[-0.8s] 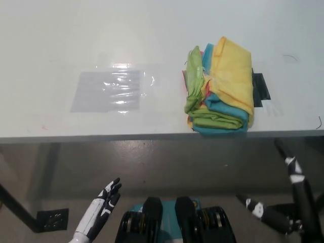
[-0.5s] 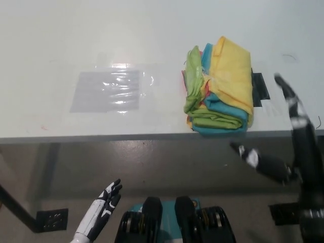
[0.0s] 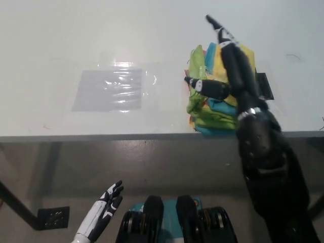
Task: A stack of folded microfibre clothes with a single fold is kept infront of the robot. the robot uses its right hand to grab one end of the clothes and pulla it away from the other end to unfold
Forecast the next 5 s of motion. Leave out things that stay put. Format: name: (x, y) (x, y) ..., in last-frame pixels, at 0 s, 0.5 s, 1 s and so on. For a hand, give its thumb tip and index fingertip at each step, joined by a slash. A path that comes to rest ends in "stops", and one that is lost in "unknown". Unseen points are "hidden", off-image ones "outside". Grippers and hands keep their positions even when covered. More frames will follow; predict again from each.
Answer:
stack of colourful microfibre cloths: (222, 88) (222, 88) (223, 88) (225, 89) (227, 92) (236, 96) (245, 100) (246, 101) stops
left robot hand: (121, 197)/(121, 181) (122, 196)/(122, 180) (122, 193)/(122, 177) (123, 187)/(123, 170) (124, 183)/(124, 167) (124, 186)/(124, 169) (121, 189)/(121, 173) (116, 191)/(116, 175) stops
right robot hand: (185, 78)/(207, 16) (180, 102)/(195, 55) (185, 100)/(204, 62) (210, 71)/(220, 55) (234, 53)/(236, 50) (268, 62)/(269, 55) (300, 76)/(313, 65) (302, 70)/(323, 57) (313, 74)/(323, 62) (263, 164)/(287, 122) (219, 226)/(246, 169)

